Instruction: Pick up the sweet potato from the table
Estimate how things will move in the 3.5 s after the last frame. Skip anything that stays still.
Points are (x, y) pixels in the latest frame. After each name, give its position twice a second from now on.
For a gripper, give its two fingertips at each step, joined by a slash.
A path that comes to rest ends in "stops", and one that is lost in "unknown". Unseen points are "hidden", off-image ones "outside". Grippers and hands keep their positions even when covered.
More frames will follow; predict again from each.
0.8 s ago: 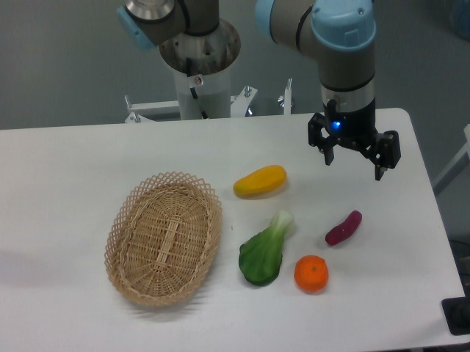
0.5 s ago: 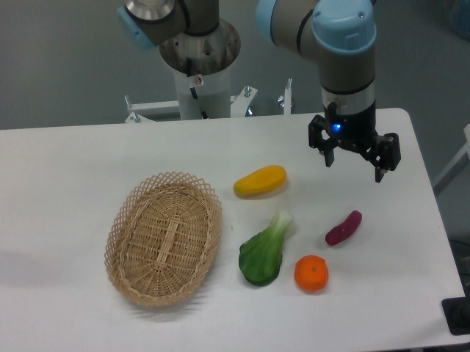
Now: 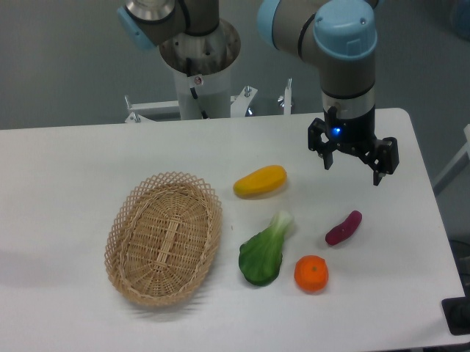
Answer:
gripper: (375, 180)/(330, 166) (368, 188)/(325, 172) (367, 226)/(333, 201) (364, 239)/(335, 213) (358, 240)/(329, 215) (355, 241)/(330, 220) (349, 237)/(344, 232) (355, 240)/(349, 236)

